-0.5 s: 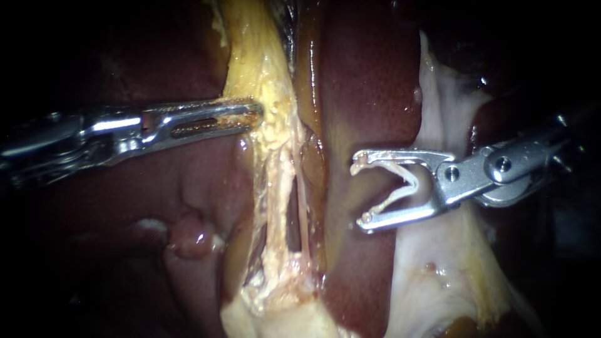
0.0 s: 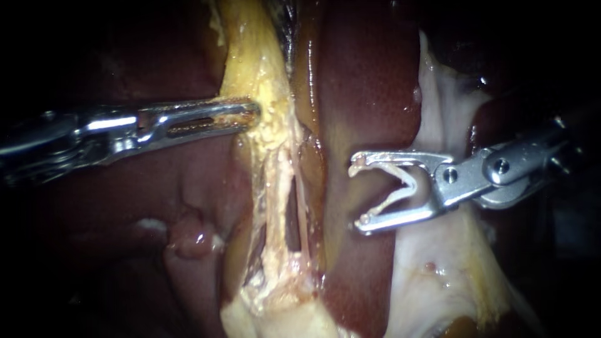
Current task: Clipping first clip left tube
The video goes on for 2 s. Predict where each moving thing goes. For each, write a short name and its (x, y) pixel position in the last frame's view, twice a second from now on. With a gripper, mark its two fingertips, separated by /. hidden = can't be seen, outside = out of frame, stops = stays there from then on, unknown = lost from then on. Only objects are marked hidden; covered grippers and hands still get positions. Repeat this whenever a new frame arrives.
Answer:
white surgical clip: (383, 191) (313, 238) (291, 237) (277, 261) (269, 265)
yellow gallbladder with ducts: (266, 125) (244, 124) (239, 124) stops
left gripper: (260, 107)/(256, 120) (224, 96)/(220, 108) (216, 98)/(211, 111) stops
right gripper: (352, 158)/(358, 228) (284, 213)/(289, 274) (273, 214)/(269, 269) (254, 243)/(253, 299) (247, 246)/(241, 301)

